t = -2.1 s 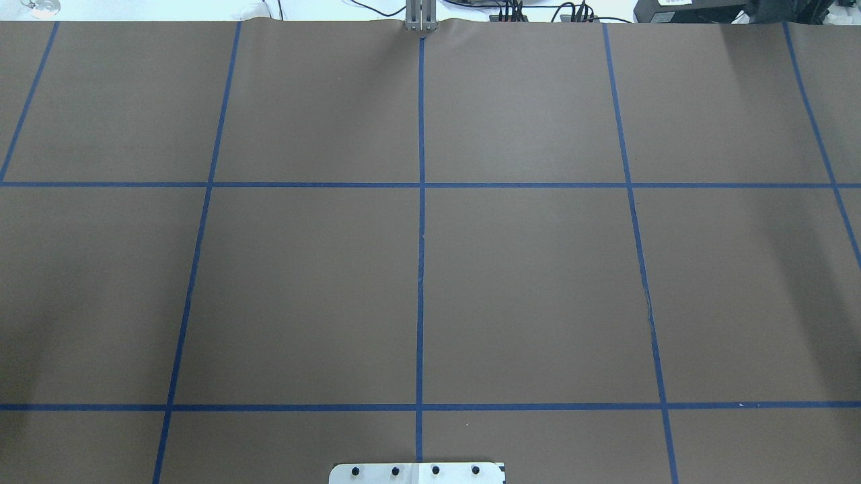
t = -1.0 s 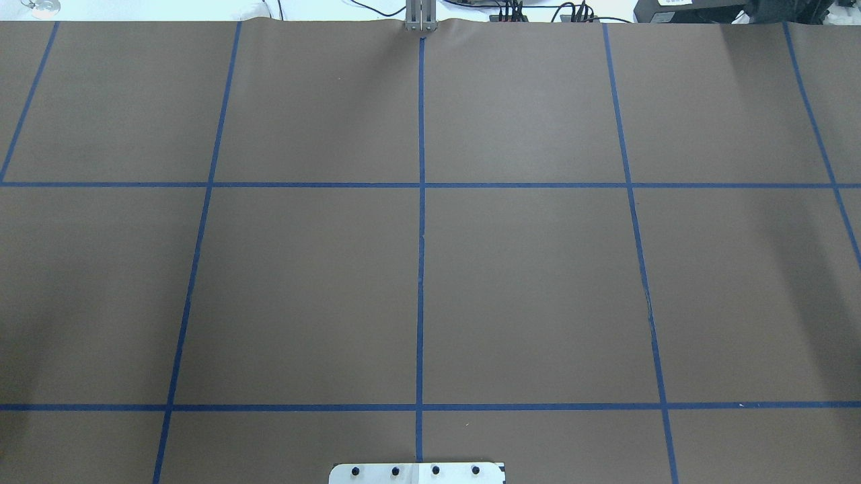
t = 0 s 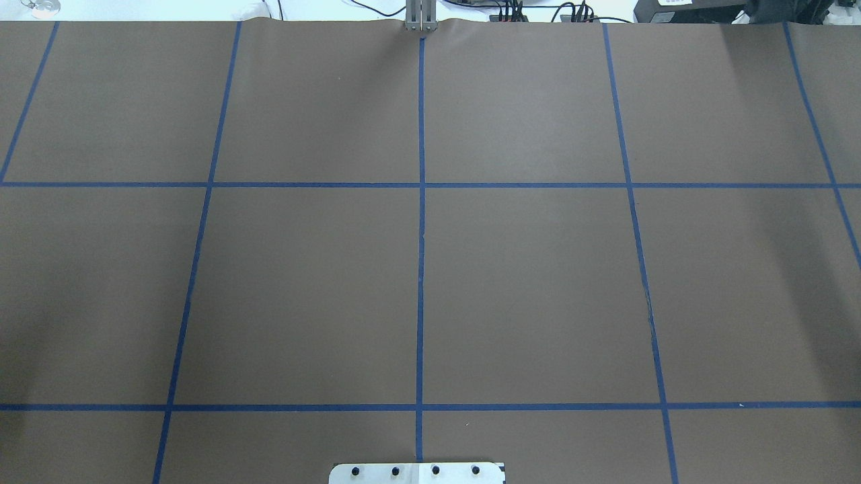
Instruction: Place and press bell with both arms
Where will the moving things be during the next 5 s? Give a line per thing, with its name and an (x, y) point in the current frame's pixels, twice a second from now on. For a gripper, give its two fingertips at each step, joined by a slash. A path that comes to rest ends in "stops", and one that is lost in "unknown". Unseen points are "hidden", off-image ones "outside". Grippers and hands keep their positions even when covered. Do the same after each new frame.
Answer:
blue call bell: hidden hidden hidden hidden hidden hidden (213, 242) (288, 242) (362, 242) (422, 243) (424, 245)
robot's left gripper: outside outside outside outside (11, 368)/(41, 378) (109, 294)/(142, 302) (211, 238)/(246, 244) (333, 229)/(369, 232) (388, 252)/(423, 253) (404, 257)/(438, 258) (406, 258)/(440, 260)

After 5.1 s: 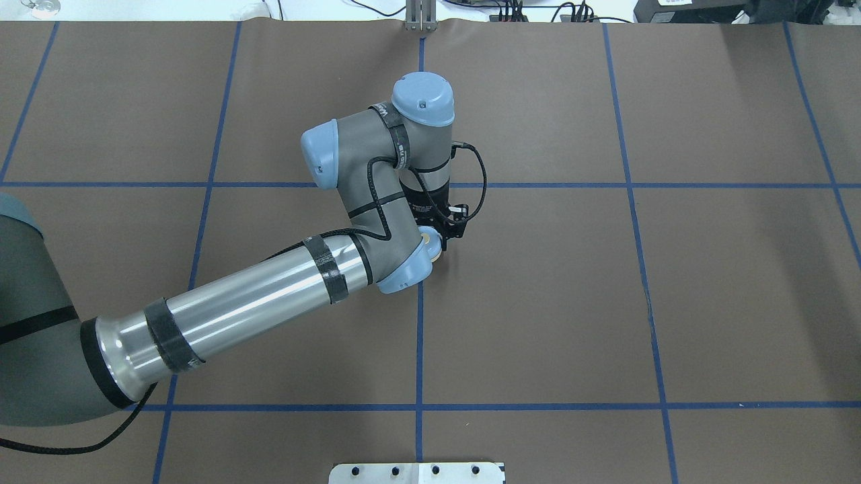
robot's left gripper: (405, 257)/(440, 260) (403, 249)/(451, 253) (389, 215)/(440, 218) (268, 221)/(316, 234) (120, 198)/(164, 222) outside/(25, 202) outside outside outside outside outside
robot's right gripper: outside outside outside outside outside outside outside (769, 131)/(816, 117) (619, 158)/(668, 152) (507, 206)/(559, 204) (460, 225)/(488, 225)

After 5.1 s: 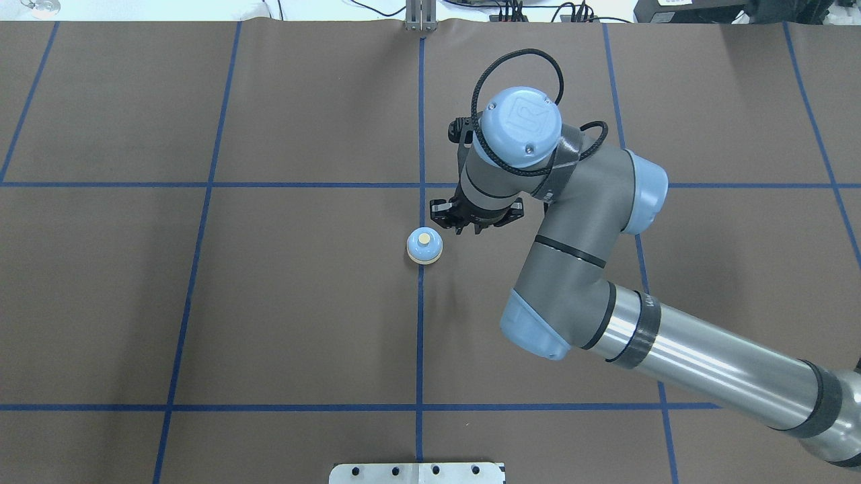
robot's right gripper: (458, 229)/(476, 228) (435, 236)/(435, 236) (428, 236)/(428, 236) (428, 241)/(428, 241) (426, 242)/(426, 242) (420, 236)/(420, 236) (436, 201)/(440, 201) (505, 157)/(552, 159) (663, 128)/(713, 121) (854, 152)/outside outside

